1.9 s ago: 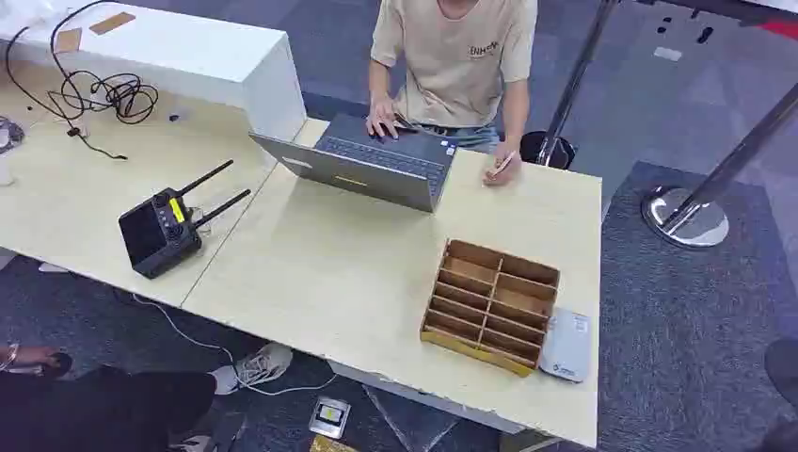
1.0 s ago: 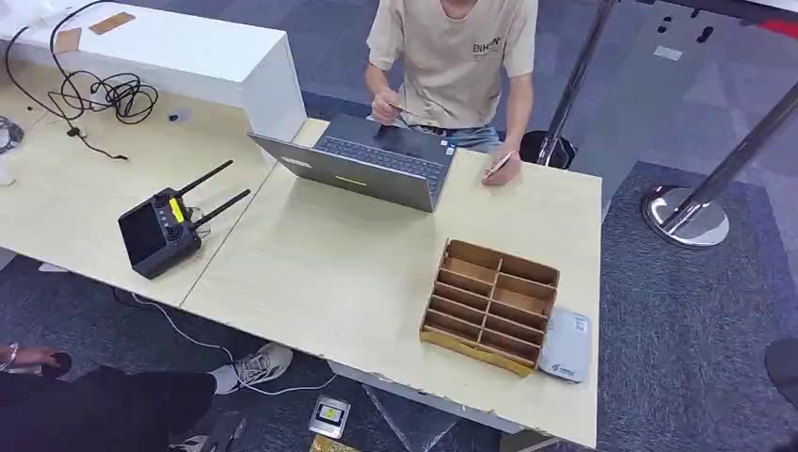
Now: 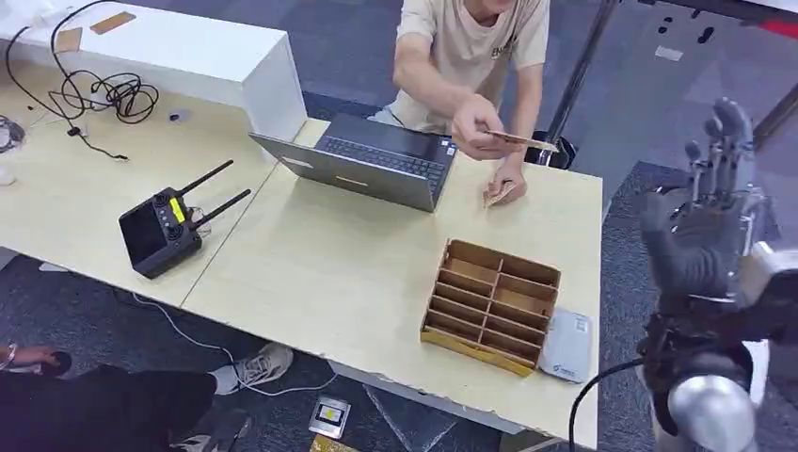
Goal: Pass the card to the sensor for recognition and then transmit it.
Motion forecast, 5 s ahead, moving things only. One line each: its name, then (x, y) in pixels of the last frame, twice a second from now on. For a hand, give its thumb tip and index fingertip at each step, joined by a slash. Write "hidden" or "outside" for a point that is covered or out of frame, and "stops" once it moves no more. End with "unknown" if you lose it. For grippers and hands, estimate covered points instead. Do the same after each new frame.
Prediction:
yellow printed card: (521, 141) (505, 179) (506, 195) (510, 191) (503, 207) (521, 221) (586, 258) (622, 290) (618, 321) (608, 333) (600, 331)
brown compartment organizer: (490, 307) (490, 307) (490, 307) (490, 307) (490, 307) (490, 307) (490, 307) (487, 306) (475, 301) stops
small stack of cards: (501, 194) (500, 195) (500, 195) (501, 194) (501, 192) (501, 192) (511, 187) (450, 224) (460, 185) (483, 177) (500, 181)
robot hand: (653, 196)/(726, 104) (520, 202)/(603, 114) (512, 210)/(580, 131) (530, 197)/(527, 186) (530, 197)/(527, 186) (551, 212)/(550, 201) (616, 253)/(611, 245) (650, 287)/(646, 277) (641, 318)/(637, 308) (630, 330)/(629, 320) (622, 327)/(621, 317)
human hand on the left: (497, 130)/(516, 146) (491, 169)/(487, 181) (490, 182)/(486, 194) (496, 182)/(496, 196) (520, 157)/(530, 172) (438, 85)/(441, 97) (419, 86)/(425, 100) (407, 84)/(411, 96) (405, 91)/(410, 103) (406, 92)/(412, 106) (409, 93)/(415, 107)
human hand on the right: (494, 190)/(487, 202) (493, 190)/(487, 202) (494, 189)/(487, 202) (495, 187)/(489, 201) (494, 187)/(487, 200) (494, 189)/(487, 201) (507, 189)/(503, 205) (451, 216)/(449, 236) (457, 187)/(452, 206) (478, 180)/(469, 194) (495, 180)/(482, 193)

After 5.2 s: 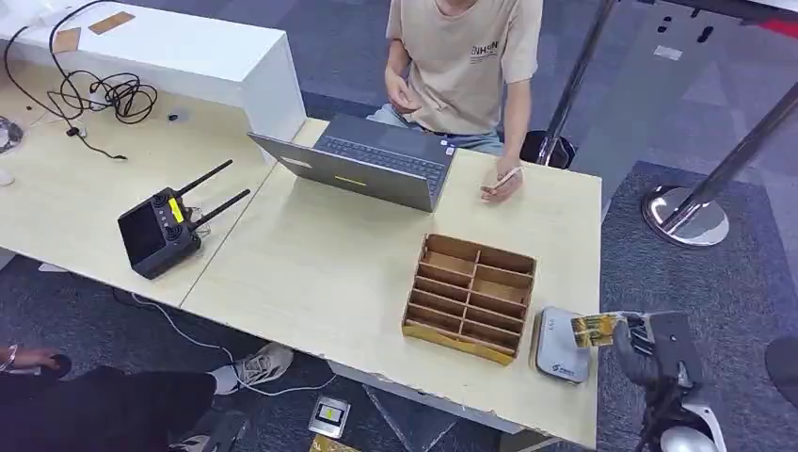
yellow printed card: (598, 330) (587, 342) (580, 347) (573, 352) (567, 357) (565, 362) (567, 317) (570, 259) (554, 179) (521, 103) (505, 91)
robot hand: (620, 326)/(617, 316) (606, 336)/(605, 325) (598, 339)/(599, 328) (591, 342)/(593, 332) (584, 345)/(588, 335) (578, 349)/(583, 339) (584, 299)/(584, 288) (592, 235)/(587, 224) (579, 148)/(571, 137) (545, 75)/(542, 61) (527, 79)/(545, 46)
human hand on the left: (410, 94)/(416, 107) (409, 95)/(416, 110) (409, 95)/(417, 110) (409, 96)/(417, 111) (409, 96)/(418, 112) (409, 98)/(418, 113) (427, 100)/(436, 117) (450, 101)/(458, 121) (470, 123)/(480, 140) (490, 130)/(504, 141) (497, 91)/(509, 104)
bystander's hand: (44, 362)/(59, 358) (44, 362)/(59, 358) (44, 362)/(59, 358) (44, 362)/(59, 358) (44, 362)/(58, 358) (44, 362)/(58, 357) (44, 362)/(58, 357) (44, 361)/(58, 357) (34, 356)/(55, 355) (24, 347)/(47, 353) (33, 348)/(46, 355)

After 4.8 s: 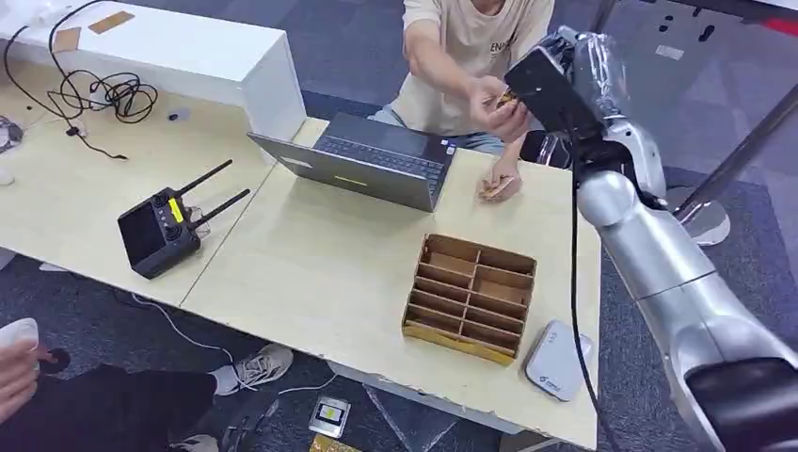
yellow printed card: (514, 94) (492, 88) (475, 88) (464, 95) (453, 102) (474, 193) (491, 260) hidden hidden hidden hidden
small stack of cards: (500, 187) (499, 187) (500, 178) (505, 154) (509, 130) (522, 153) (531, 174) stops
robot hand: (535, 76)/(539, 59) (515, 83)/(554, 27) (515, 111)/(563, 29) (545, 170)/(560, 84) (575, 229)/(558, 139) (573, 251)/(555, 158) (557, 261)/(550, 168) (530, 268)/(541, 178) (504, 275)/(532, 189) (492, 293)/(533, 208) (489, 307)/(527, 224)
human hand on the left: (505, 94)/(519, 107) (486, 88)/(494, 98) (470, 87)/(474, 95) (458, 92)/(461, 100) (445, 96)/(449, 106) (465, 187)/(480, 194) (483, 262)/(504, 268) (486, 279)/(503, 288) (489, 296)/(501, 308) (478, 296)/(491, 301) (466, 307)/(480, 311)
human hand on the right: (494, 184)/(481, 195) (493, 183)/(480, 195) (494, 174)/(481, 187) (498, 152)/(485, 166) (502, 130)/(489, 145) (522, 156)/(516, 171) (537, 179)/(535, 193) stops
bystander's hand: (30, 343)/(44, 355) (37, 354)/(51, 355) (41, 361)/(55, 356) stops

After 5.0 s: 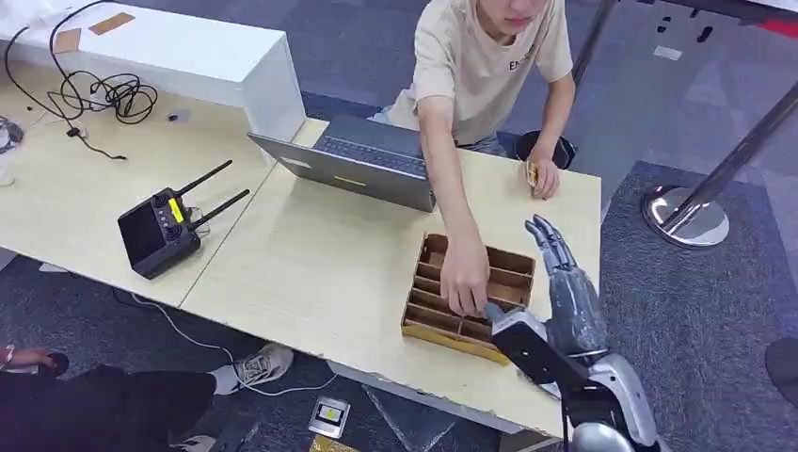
yellow printed card: hidden hidden hidden hidden hidden hidden hidden (495, 313) (494, 307) (493, 270) (495, 202)
robot hand: (489, 307)/(527, 224) (485, 313)/(521, 234) (489, 312)/(511, 250) (493, 315)/(508, 272) (498, 317)/(504, 294) (502, 322)/(504, 303) (505, 326)/(507, 305) (508, 325)/(508, 312) (508, 319)/(508, 306) (513, 286)/(513, 273) (519, 222)/(520, 209)
human hand on the left: (466, 307)/(480, 311) (487, 282)/(479, 305) (475, 245)/(491, 251) (472, 191)/(479, 199) (469, 136)/(467, 147) (443, 103)/(438, 113) (409, 88)/(404, 98) (402, 94)/(399, 104) (396, 96)/(393, 107) (398, 100)/(394, 111) (420, 108)/(420, 119)

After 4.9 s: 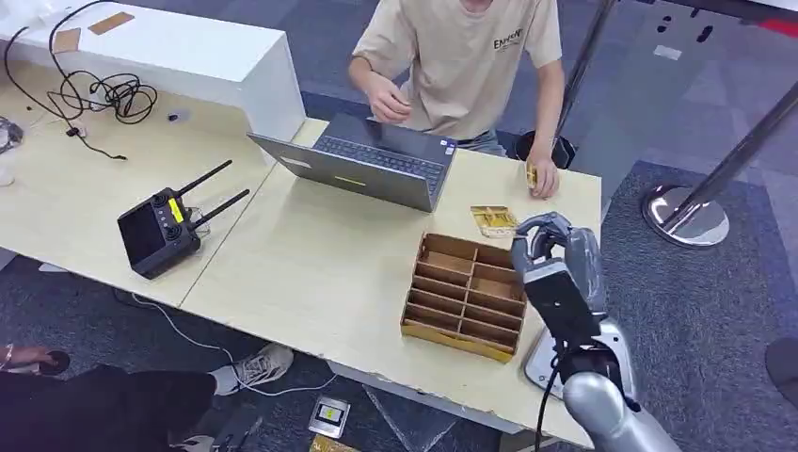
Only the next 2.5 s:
yellow printed card: (495, 221) (497, 125) (500, 126) (503, 128) (505, 129) hidden
robot hand: (519, 241)/(519, 228) (522, 146)/(524, 130) (519, 143)/(522, 127) (516, 140)/(520, 124) (511, 135)/(521, 110) (497, 120)/(533, 55)
human hand on the left: (408, 106)/(407, 116) (470, 115)/(474, 129) (482, 117)/(485, 130) (494, 119)/(496, 131) (501, 122)/(502, 134) (489, 128)/(489, 144)
bystander's hand: (40, 361)/(55, 357) (15, 342)/(45, 351) (16, 340)/(54, 343) (18, 339)/(63, 335) (21, 341)/(67, 332) (35, 357)/(55, 352)

